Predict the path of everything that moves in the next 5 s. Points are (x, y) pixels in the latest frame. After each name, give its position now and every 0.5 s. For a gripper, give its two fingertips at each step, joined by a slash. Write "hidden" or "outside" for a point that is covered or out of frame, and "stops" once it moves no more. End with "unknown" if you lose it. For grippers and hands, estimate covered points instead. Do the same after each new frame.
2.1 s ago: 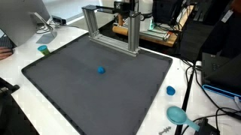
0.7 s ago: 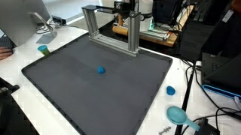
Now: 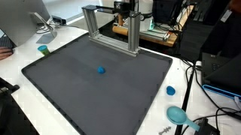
gripper: outside outside/(125, 2) (112, 1)/(124, 4) (113, 2)/(125, 5) (114, 4)/(126, 7) (115, 6)/(125, 9) stops

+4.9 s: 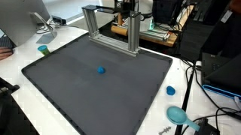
wooden hand roller: (120, 26) (120, 26) (120, 26) (120, 26) (119, 26) (119, 25) (120, 25) (117, 24) (109, 25) (104, 35) (103, 40)
gripper: (116, 6)/(123, 7) (116, 5)/(123, 7) (116, 5)/(124, 7) (117, 6)/(124, 8) (116, 6)/(123, 8) (117, 4)/(124, 6) (117, 4)/(123, 6) (114, 1)/(120, 2) outside (97, 11)/(105, 13) (95, 13)/(102, 16)

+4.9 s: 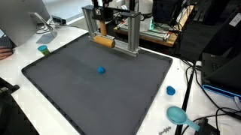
wooden hand roller: (104, 36) (100, 50) (102, 55) (103, 59) (100, 62) (99, 63) stops
gripper: (97, 11)/(104, 13) (93, 27)/(100, 29) (96, 34)/(103, 36) (96, 39)/(104, 41) (94, 42)/(101, 44) (94, 43)/(101, 46) (94, 45)/(100, 47) (93, 45)/(100, 48) (95, 45)/(101, 47) (94, 46)/(101, 49) (94, 47)/(100, 50)

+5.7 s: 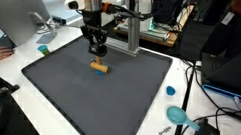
wooden hand roller: (99, 65) (96, 70) (96, 70) (100, 67) (110, 54) (107, 51) (111, 50) (113, 47) (105, 51) (100, 55) (101, 59)
gripper: (93, 47)/(100, 50) (90, 50)/(97, 53) (88, 53)/(95, 55) (94, 45)/(103, 47) (101, 34)/(110, 33) (98, 33)/(107, 32) (101, 31)/(110, 28) (103, 27)/(110, 22) (94, 32)/(100, 27) (93, 39)/(98, 34) (93, 41)/(98, 36)

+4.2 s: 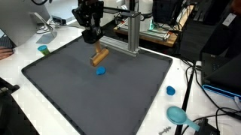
wooden hand roller: (99, 54) (101, 56) (101, 60) (102, 65) (100, 65) (97, 65) (94, 64) (97, 63) (99, 62) (101, 63) (102, 65)
gripper: (91, 34)/(97, 30) (93, 40)/(98, 35) (94, 44)/(98, 39) (95, 50)/(100, 45) (96, 51)/(101, 46) (93, 50)/(98, 46) (88, 50)/(93, 46) (89, 49)/(95, 45) (92, 45)/(97, 41) (95, 49)/(100, 45) (95, 50)/(101, 45)

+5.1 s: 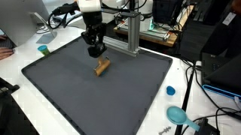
gripper: (95, 50)/(101, 46) (95, 51)/(100, 47) (92, 51)/(98, 47) (93, 51)/(98, 47) (93, 52)/(99, 48) (93, 52)/(99, 48) (93, 52)/(99, 48) (93, 52)/(99, 48) (92, 53)/(99, 49) stops

